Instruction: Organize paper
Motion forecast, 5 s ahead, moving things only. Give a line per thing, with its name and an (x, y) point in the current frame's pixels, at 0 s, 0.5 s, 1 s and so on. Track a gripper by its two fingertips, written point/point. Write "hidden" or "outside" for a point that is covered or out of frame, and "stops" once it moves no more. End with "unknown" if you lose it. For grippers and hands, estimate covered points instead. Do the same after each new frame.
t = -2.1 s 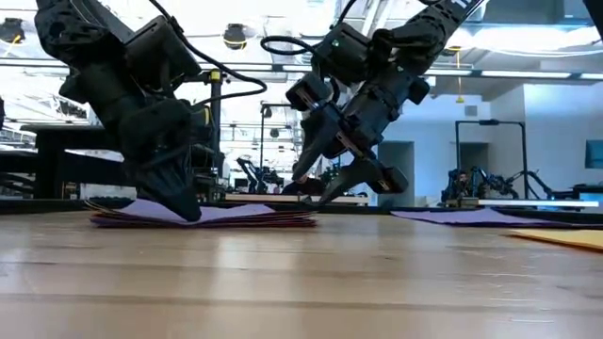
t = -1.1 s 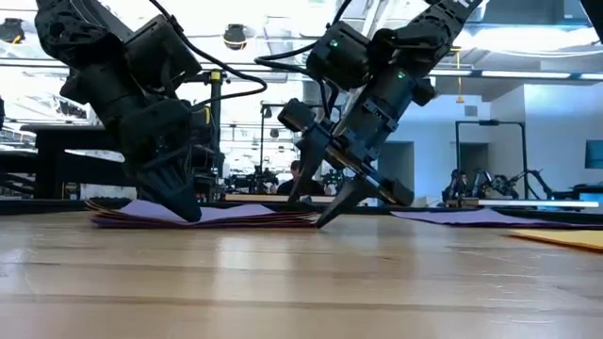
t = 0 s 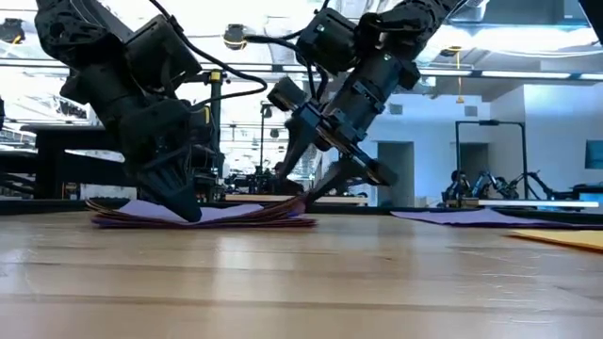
purple paper sheet: (203, 211) (203, 211) (203, 211) (203, 212) (203, 212) (202, 212) (199, 211) (181, 210) stops
left gripper: (191, 220)/(198, 218) (191, 220)/(198, 218) (191, 220)/(198, 218) (191, 220)/(198, 218) (191, 220)/(198, 218) (192, 220)/(198, 218) (194, 220)/(201, 218) (195, 220)/(202, 218) (197, 203)/(204, 201) (212, 203)/(219, 201) (229, 208)/(236, 207)
right gripper: (279, 180)/(304, 202) (282, 174)/(309, 193) (282, 172)/(310, 191) (283, 175)/(312, 194) (279, 192)/(312, 209) (261, 192)/(293, 214) (259, 190)/(289, 212) (258, 189)/(285, 209) (238, 164)/(263, 186) (230, 160)/(253, 182) (226, 164)/(249, 184)

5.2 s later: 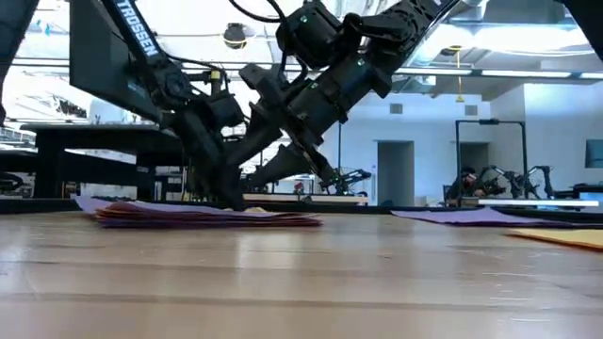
purple paper sheet: (177, 210) (195, 210) (252, 212) (281, 212) (286, 214) (305, 218) (325, 222) (330, 216) (334, 209) (339, 202) (350, 204)
yellow paper sheet: (207, 212) (208, 212) (200, 211) (186, 211) (174, 210) stops
stack of purple and yellow paper: (207, 218) (216, 218) (220, 219) (205, 217) (189, 215) (185, 215) stops
left gripper: (236, 210)/(243, 209) (239, 210)/(245, 209) (228, 209)/(234, 208) (210, 205)/(217, 204) (197, 198)/(205, 197) (182, 195)/(189, 193) (166, 191)/(173, 189) (189, 203)/(197, 201) (212, 215)/(220, 213) (236, 227)/(244, 225) (234, 227)/(242, 225)
right gripper: (224, 166)/(247, 186) (263, 191)/(286, 202) (347, 205)/(367, 209) (351, 185)/(369, 188) (302, 159)/(318, 167) (319, 181)/(330, 185) (335, 202)/(342, 203) (363, 202)/(379, 211) (391, 202)/(416, 218) (418, 202)/(452, 225) (400, 159)/(430, 188)

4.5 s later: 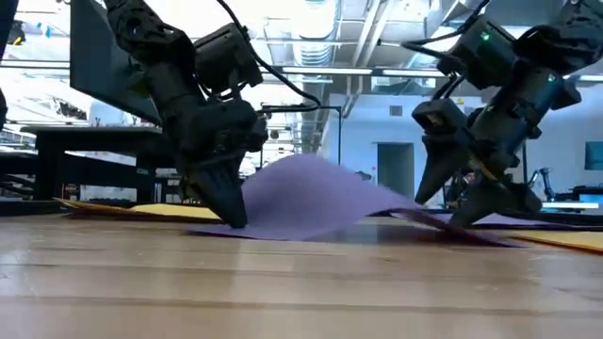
purple paper sheet: (339, 202) (350, 204) (357, 245) (344, 247) (388, 250) (416, 234) (422, 234) (428, 235) (441, 217) (460, 190) (482, 186)
left gripper: (236, 227)/(244, 225) (234, 227)/(242, 225) (222, 215)/(230, 213) (218, 180)/(225, 178) (234, 239)/(245, 237) (258, 236)/(268, 233) (272, 235)/(282, 232) (275, 235)/(285, 232) (259, 201)/(267, 198) (228, 144)/(235, 141) (217, 126)/(223, 123)
right gripper: (418, 202)/(452, 225) (400, 159)/(430, 188) (390, 173)/(399, 191) (400, 196)/(411, 215) (389, 204)/(400, 218) (392, 185)/(403, 189) (394, 200)/(432, 193) (394, 206)/(430, 194) (408, 190)/(436, 178) (440, 160)/(452, 154) (470, 165)/(475, 161)

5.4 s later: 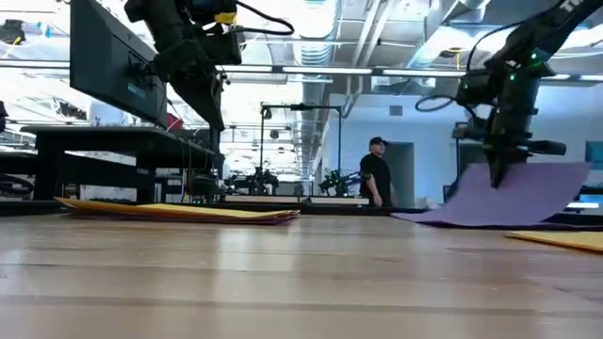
purple paper sheet: (501, 196) (509, 200) (505, 203) (496, 213) (492, 217) stops
left gripper: (218, 131)/(223, 128) (215, 132)/(221, 129) (214, 133)/(220, 130) (211, 136)/(218, 133) (200, 151)/(206, 149) (183, 176)/(189, 174) (194, 207)/(201, 205) (202, 217)/(208, 216) stops
right gripper: (495, 187)/(498, 184) (502, 196)/(506, 192) (497, 179)/(503, 177) (488, 137)/(501, 139) (415, 142)/(431, 150) (300, 179)/(315, 194) (279, 194)/(299, 211) (278, 199)/(297, 217) (277, 194)/(296, 212) (275, 189)/(295, 207) (270, 184)/(289, 203)

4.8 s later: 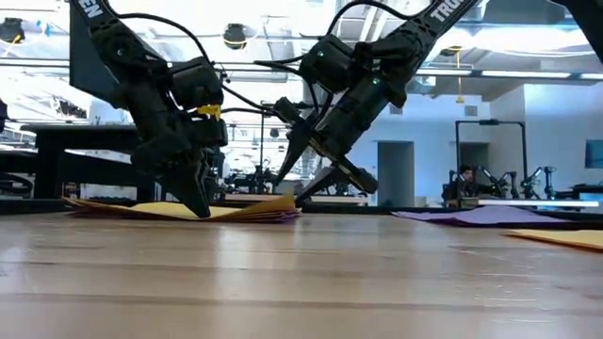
yellow paper sheet: (183, 209) (186, 207) (236, 181) (299, 148) (349, 122) hidden hidden (584, 193) (598, 218) (600, 220) (600, 224)
left gripper: (202, 217)/(208, 216) (202, 217)/(208, 216) (209, 175)/(215, 174) (218, 124)/(224, 121) (225, 79)/(231, 76) (225, 62)/(230, 59) (224, 45)/(230, 41) (235, 46)/(241, 42) (235, 46)/(241, 42) (238, 63)/(244, 59) (237, 71)/(244, 68)
right gripper: (274, 186)/(294, 203) (263, 182)/(282, 203) (305, 139)/(320, 153) (361, 87)/(371, 91) (405, 44)/(411, 41) outside outside outside outside outside outside

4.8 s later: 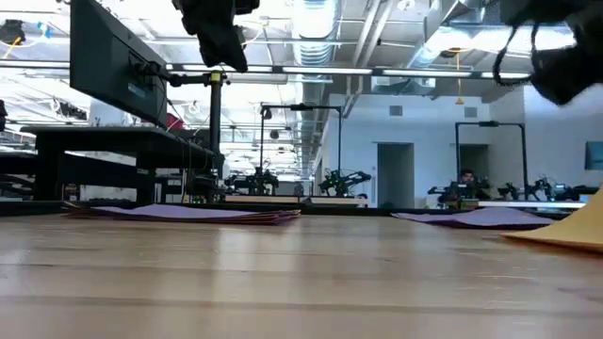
yellow paper sheet: (601, 221) (599, 227) (597, 233) (595, 238) stops
left gripper: (239, 73)/(246, 70) (235, 69)/(241, 66) (230, 65)/(236, 62) (225, 61)/(232, 58) (214, 108)/(221, 106) (204, 155)/(210, 153) (196, 194)/(202, 192) (186, 206)/(193, 204) (179, 213)/(186, 211) stops
right gripper: outside outside outside (514, 241)/(523, 242) (430, 222)/(444, 229) (346, 203)/(364, 216) (279, 189)/(300, 206) (273, 196)/(293, 214) (263, 192)/(281, 212) (255, 184)/(273, 204) (251, 178)/(269, 199)

